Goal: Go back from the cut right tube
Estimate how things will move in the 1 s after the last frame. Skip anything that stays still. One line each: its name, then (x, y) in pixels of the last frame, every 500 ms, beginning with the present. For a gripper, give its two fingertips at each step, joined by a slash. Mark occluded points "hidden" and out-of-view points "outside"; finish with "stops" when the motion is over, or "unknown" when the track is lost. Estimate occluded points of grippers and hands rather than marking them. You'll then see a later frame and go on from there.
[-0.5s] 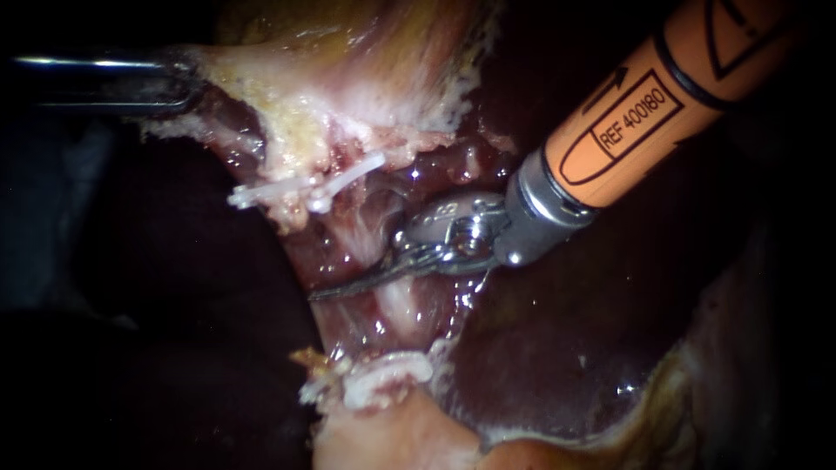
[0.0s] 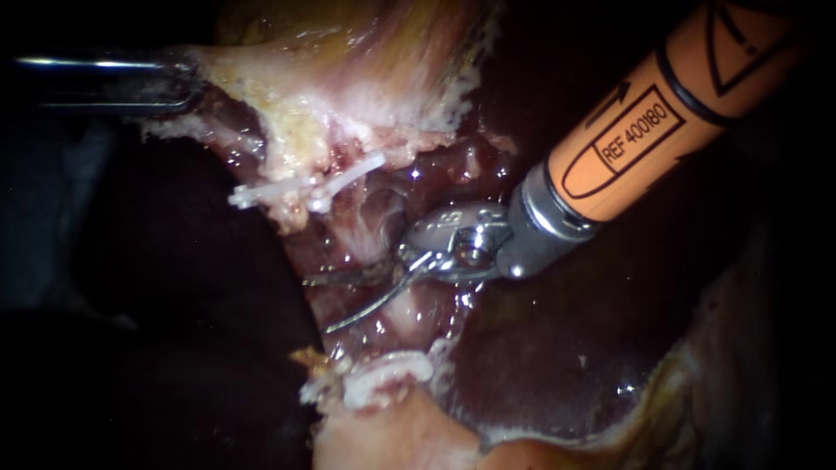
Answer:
right gripper: (303, 281)/(327, 329) (340, 277)/(358, 341) (468, 253)/(477, 330)

